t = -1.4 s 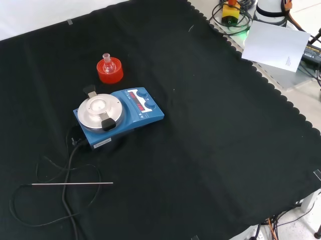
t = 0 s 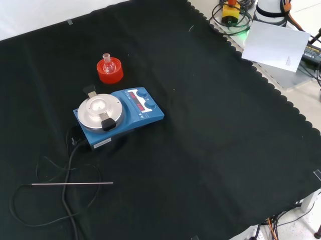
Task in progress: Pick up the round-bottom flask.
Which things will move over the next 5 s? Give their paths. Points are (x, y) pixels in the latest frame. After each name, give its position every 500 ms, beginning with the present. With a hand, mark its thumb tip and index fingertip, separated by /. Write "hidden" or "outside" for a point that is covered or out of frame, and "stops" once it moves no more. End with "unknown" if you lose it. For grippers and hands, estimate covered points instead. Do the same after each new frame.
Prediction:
white five-fingered robot hand: outside outside outside (114, 18)/(90, 11) (113, 32)/(91, 26) (113, 45)/(91, 39) (113, 50)/(94, 45) (114, 55)/(95, 50) (115, 60)/(96, 55) (115, 61)/(98, 56) (114, 61)/(100, 57)

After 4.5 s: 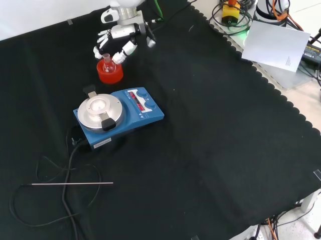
white five-fingered robot hand: (115, 61)/(98, 56) (114, 61)/(100, 57) (112, 60)/(99, 56) (111, 60)/(98, 56) (110, 59)/(98, 56) (110, 59)/(101, 57) (109, 59)/(102, 59) (109, 63)/(98, 59) (110, 65)/(97, 60) (109, 64)/(98, 59) (108, 62)/(99, 58)

